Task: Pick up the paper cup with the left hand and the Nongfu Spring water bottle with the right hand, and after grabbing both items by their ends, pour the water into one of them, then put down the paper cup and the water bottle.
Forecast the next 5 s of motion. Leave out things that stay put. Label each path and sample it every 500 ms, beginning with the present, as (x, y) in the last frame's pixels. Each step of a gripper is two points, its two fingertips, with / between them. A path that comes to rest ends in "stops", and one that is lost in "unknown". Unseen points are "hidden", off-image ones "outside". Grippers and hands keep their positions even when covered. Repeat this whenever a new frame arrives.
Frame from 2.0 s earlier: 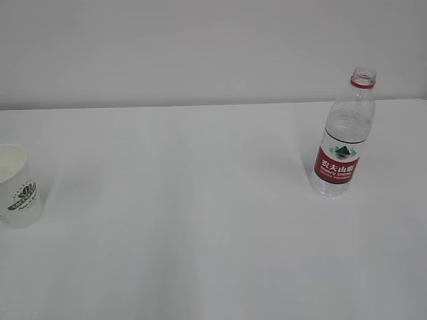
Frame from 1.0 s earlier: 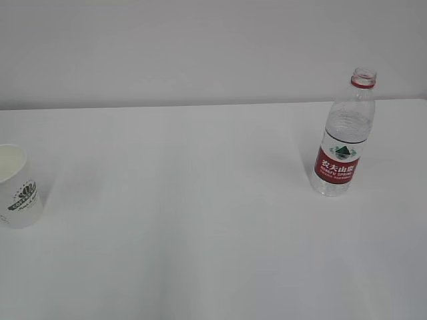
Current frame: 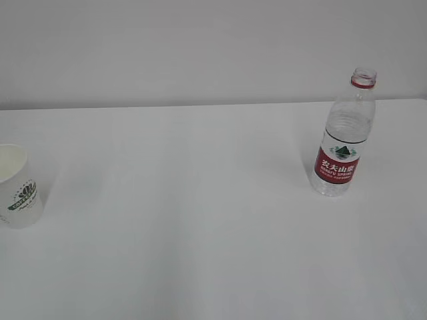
robot's left gripper: outside outside outside outside outside outside outside outside outside outside outside/(1, 224)

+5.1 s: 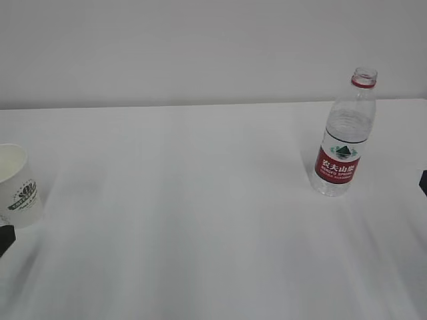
robot's left gripper: outside/(7, 227) outside/(17, 227) outside/(16, 205) outside/(1, 198) outside/(1, 218) outside/(16, 255) outside/(12, 231) stops
robot's right gripper: (426, 179)/outside (404, 200)/outside (383, 200)/(423, 192) (374, 214)/(412, 206) (373, 207)/(411, 199) (372, 202)/(410, 194) (372, 202)/(410, 193) (370, 191)/(409, 183) (362, 196)/(404, 189) (349, 186)/(389, 180) (342, 183)/(380, 177)

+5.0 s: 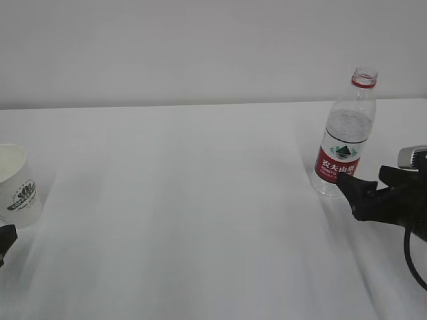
clear water bottle with red label: (344, 135) (344, 135) (344, 135) (344, 135) (344, 135) (344, 134) (345, 133) (348, 130) (350, 122) (351, 114) (352, 110)
robot's right gripper: (341, 182)/(380, 176) (337, 172)/(375, 166) (335, 162)/(372, 156) (328, 158)/(364, 150) (321, 160)/(355, 152) (319, 156)/(352, 147) (318, 160)/(349, 151) (321, 158)/(347, 151) (322, 158)/(345, 152) (324, 143)/(348, 135) (324, 139)/(348, 130)

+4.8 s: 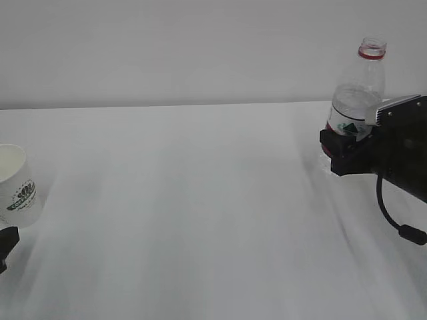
white paper cup: (15, 186) (15, 186) (15, 186) (15, 185) (17, 182) (19, 177) (18, 177) (18, 175) (18, 169) stops
clear water bottle with red label: (352, 109) (351, 110) (350, 111) (348, 111) (347, 112) (346, 112) stops
robot's left gripper: outside/(15, 232) outside/(32, 213) outside/(29, 210) outside/(33, 201) outside/(32, 200) outside/(34, 183) outside/(37, 197) outside/(40, 188) outside/(39, 177) stops
robot's right gripper: (325, 138)/(349, 130) (324, 139)/(348, 130) (323, 140)/(347, 131) (321, 141)/(345, 132) (321, 141)/(344, 132) (319, 142)/(343, 132) (319, 140)/(342, 130) (318, 141)/(341, 131) stops

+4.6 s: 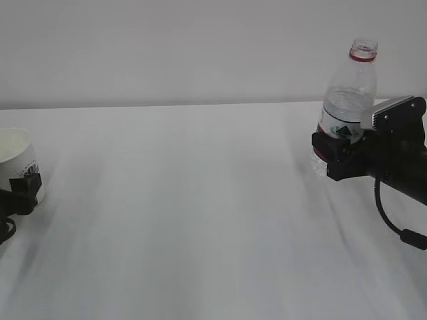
white paper cup: (17, 168) (18, 168) (18, 167) (19, 165) (31, 168) (47, 177) (54, 175) (62, 167) (85, 184) (118, 194) (157, 198)
clear water bottle with red label: (344, 111) (343, 111) (342, 110) (342, 109) (342, 110) (340, 111) (336, 114) (332, 118) (326, 126) (323, 126) (324, 118)
robot's left gripper: outside/(40, 178) (0, 179)/(42, 177) (5, 174)/(45, 171) (7, 170)/(44, 168) (30, 170)/(60, 171) (51, 185)/(78, 189) (56, 170)/(82, 177) (73, 168)/(96, 179) (92, 183)/(111, 199) (131, 195)/(147, 218) (170, 193)/(184, 220)
robot's right gripper: (317, 141)/(340, 131) (316, 141)/(338, 131) (315, 140)/(338, 129) (315, 140)/(338, 129) (315, 140)/(338, 129) (312, 141)/(334, 131) (308, 144)/(330, 133) (305, 147)/(326, 136) (299, 158)/(318, 146) (293, 163)/(312, 150) (296, 153)/(314, 137)

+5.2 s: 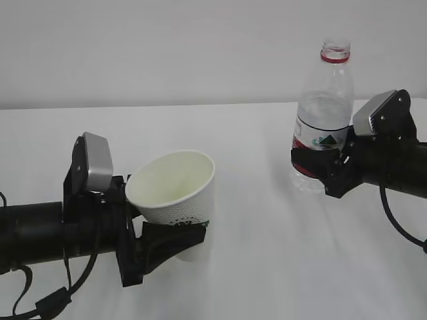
white paper cup: (175, 203) (199, 224) (217, 243) (218, 247) (219, 252) (222, 255) (229, 250) (230, 248) (218, 232) stops
clear water bottle with red label: (322, 118) (322, 112) (322, 104) (303, 107) (284, 109) (271, 107) (260, 111) (254, 114) (255, 104) stops
robot's left gripper: (187, 200)/(201, 230) (211, 221)/(224, 257) (229, 239)/(241, 281) (230, 243)/(241, 287) (232, 248)/(242, 294) (233, 252)/(242, 299) (242, 243)/(250, 290) (242, 244)/(250, 289) (230, 229)/(239, 270) (227, 227)/(236, 267) (227, 227)/(236, 267)
robot's right gripper: (295, 155)/(312, 139) (293, 151)/(310, 134) (292, 147)/(309, 128) (268, 166)/(283, 144) (254, 174)/(267, 150) (249, 151)/(263, 126) (241, 162)/(252, 134) (242, 159)/(251, 129) (246, 143)/(256, 111) (251, 134)/(261, 101) (254, 129)/(264, 96)

